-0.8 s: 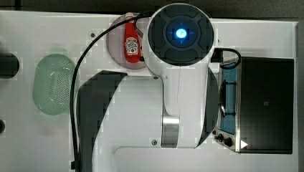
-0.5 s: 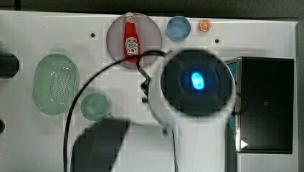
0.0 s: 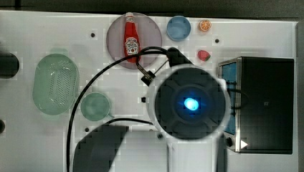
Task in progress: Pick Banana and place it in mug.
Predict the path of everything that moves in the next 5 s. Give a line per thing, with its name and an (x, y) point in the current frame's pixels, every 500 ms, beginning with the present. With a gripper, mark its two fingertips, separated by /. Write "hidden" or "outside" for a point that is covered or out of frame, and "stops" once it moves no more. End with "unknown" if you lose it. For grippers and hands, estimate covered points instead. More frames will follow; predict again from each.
yellow peeled banana: hidden hidden hidden (151, 100) (151, 100) (151, 98) (153, 97) hidden (122, 101) (105, 107) (96, 102)
gripper: (178, 108)/(154, 84) (173, 107)/(150, 97) (173, 102)/(151, 101) (169, 100)/(150, 103) (168, 107)/(152, 111) (166, 102)/(158, 104) (170, 103)/(160, 105) (170, 101)/(157, 103) (134, 105)/(121, 107) (103, 115)/(92, 116) (92, 107)/(81, 108)

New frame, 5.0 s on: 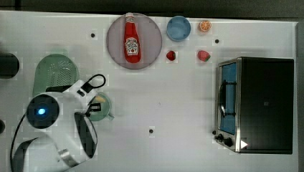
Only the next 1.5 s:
yellow peeled banana: (95, 102) (97, 105) (99, 107) hidden
gripper: (92, 108)/(81, 109) (105, 114)/(92, 114) (104, 114)/(82, 114) (115, 102)/(88, 99)

